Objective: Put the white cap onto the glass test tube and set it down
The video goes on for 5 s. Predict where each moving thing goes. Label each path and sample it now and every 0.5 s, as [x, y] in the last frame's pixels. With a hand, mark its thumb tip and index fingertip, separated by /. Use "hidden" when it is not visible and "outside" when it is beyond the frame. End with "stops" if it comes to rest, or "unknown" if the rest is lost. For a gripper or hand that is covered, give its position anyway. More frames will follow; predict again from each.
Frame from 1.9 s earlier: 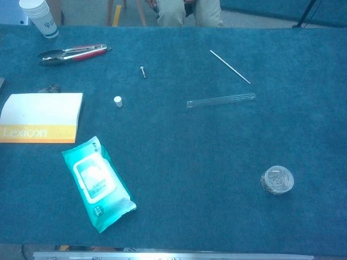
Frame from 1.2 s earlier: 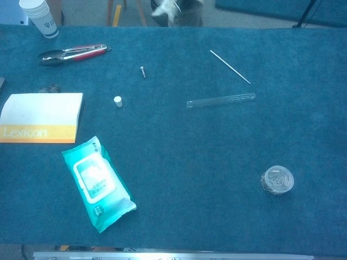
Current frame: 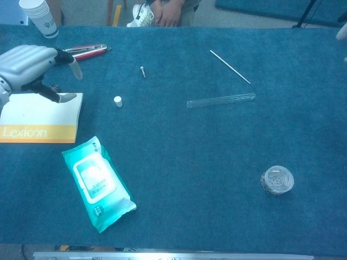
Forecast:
white cap: [118, 101] [118, 101] [118, 101] [118, 101] [118, 101] [118, 101] [118, 101] [118, 101] [109, 91] [78, 69] [55, 61]
left robot hand: [75, 95]/[80, 78] [97, 94]/[98, 80] [111, 100]/[113, 87] [118, 105]/[119, 93] [120, 106]/[122, 95] [120, 106]/[121, 97] [119, 104]/[120, 97] [119, 103]/[121, 97] [109, 94]/[111, 86] [77, 73]/[80, 64] [54, 66]/[57, 55]
right robot hand: [344, 60]/[338, 38] [346, 65]/[341, 44] outside outside outside outside outside outside outside [322, 69]/[314, 52] [274, 82]/[265, 68]

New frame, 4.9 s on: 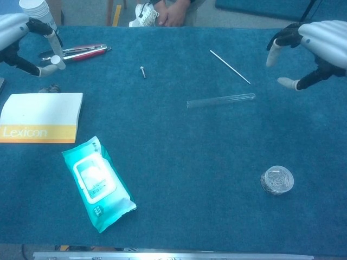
white cap: [58, 62] [43, 56] [39, 57] [36, 58] [35, 61] [35, 63] [34, 64] [32, 62] [27, 49] [25, 32] [32, 22]
glass test tube: [221, 101] [221, 101] [221, 101] [221, 101] [221, 101] [221, 101] [221, 101] [221, 97] [214, 88] [204, 78] [187, 73]
left robot hand: [57, 67]/[60, 56] [42, 61]/[44, 50] [38, 62]/[41, 51] [35, 63]/[38, 53] [34, 65]/[37, 55] [34, 67]/[37, 57] [33, 68]/[37, 59] [31, 66]/[35, 56] [26, 54]/[30, 43] [24, 37]/[27, 26] [31, 27]/[34, 15]
right robot hand: [279, 80]/[269, 66] [258, 90]/[249, 77] [239, 96]/[231, 85] [225, 102]/[218, 91] [220, 104]/[215, 95] [219, 105]/[214, 97] [219, 105]/[215, 98] [217, 103]/[214, 95] [212, 93]/[211, 85] [203, 83]/[202, 74] [187, 79]/[186, 70]

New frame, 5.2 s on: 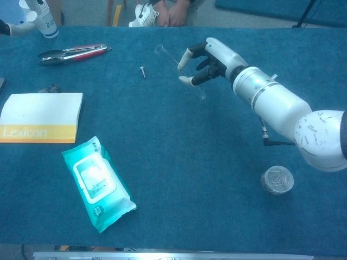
white cap: [36, 21] [58, 22] [68, 24] [73, 24] [77, 29] [81, 32] [80, 32] [79, 32] [80, 32] [83, 34] [84, 35]
glass test tube: [181, 72] [163, 72] [145, 70] [124, 70] [117, 67] [115, 68] [115, 68] [116, 67] stops
left robot hand: [35, 25]/[38, 14] [56, 27]/[59, 15] [66, 28]/[70, 17] [72, 29]/[73, 17] [76, 34]/[78, 23] [79, 36]/[82, 25] [79, 36]/[81, 25] [77, 36]/[80, 25] [78, 36]/[81, 25] [81, 38]/[84, 27] [83, 39]/[86, 28]
right robot hand: [180, 78]/[179, 69] [162, 78]/[162, 69] [144, 75]/[143, 66] [123, 75]/[123, 67] [116, 73]/[117, 64] [114, 73]/[115, 64] [113, 73]/[114, 64] [115, 72]/[115, 64] [116, 72]/[116, 63] [116, 70]/[116, 62] [115, 69]/[115, 60]

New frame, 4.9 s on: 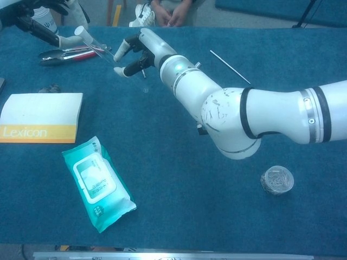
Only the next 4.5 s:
white cap: [84, 35] [84, 33] [85, 40] [107, 62] [130, 94] [135, 108] [135, 110] stops
glass test tube: [117, 66] [117, 64] [122, 65] [148, 75] [170, 96] [171, 104] stops
left robot hand: [82, 39]/[86, 28] [84, 40]/[89, 26] [78, 34]/[84, 7] [60, 20]/[65, 0] [46, 18]/[51, 0] [39, 17]/[44, 0] [35, 16]/[40, 0] outside outside outside
right robot hand: [115, 69]/[115, 60] [115, 68]/[115, 58] [120, 69]/[120, 60] [143, 79]/[143, 71] [165, 100]/[164, 92] [169, 109]/[167, 102] [173, 98]/[168, 77] [228, 67]/[223, 38] [312, 57]/[306, 27] outside

